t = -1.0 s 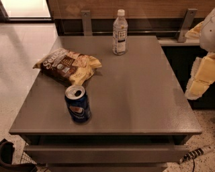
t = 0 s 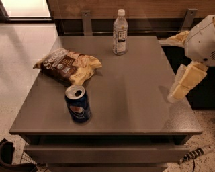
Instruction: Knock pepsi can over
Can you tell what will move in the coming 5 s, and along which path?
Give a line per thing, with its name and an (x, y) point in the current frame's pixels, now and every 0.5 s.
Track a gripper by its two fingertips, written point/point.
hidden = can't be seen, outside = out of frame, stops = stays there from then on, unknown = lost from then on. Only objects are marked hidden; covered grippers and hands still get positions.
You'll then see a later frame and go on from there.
white gripper with yellow fingers: (167, 41)/(171, 100) (146, 51)/(153, 106) (132, 60)/(140, 113) (128, 61)/(136, 114) (125, 61)/(133, 113) (112, 65)/(119, 114) (100, 71)/(106, 118) (96, 76)/(103, 125) (90, 78)/(98, 129) (84, 84)/(89, 122) (77, 91)/(80, 115)

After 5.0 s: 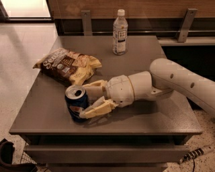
blue Pepsi can: (78, 104) (76, 102) (76, 101) (78, 98) (83, 88) (90, 82) (96, 86) (99, 94) (100, 100) stops
white gripper with yellow fingers: (77, 91)/(80, 115) (76, 92)/(79, 114) (76, 92)/(78, 113) (77, 89)/(80, 109) (81, 80)/(83, 99) (87, 74)/(89, 93) (93, 79)/(95, 97) (97, 87)/(99, 104) (99, 94)/(100, 111) stops

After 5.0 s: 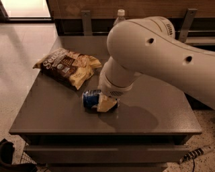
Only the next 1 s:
blue Pepsi can: (100, 99) (100, 101) (100, 105)
white gripper with yellow fingers: (99, 93)/(100, 110) (99, 91)/(100, 113) (100, 85)/(102, 124)

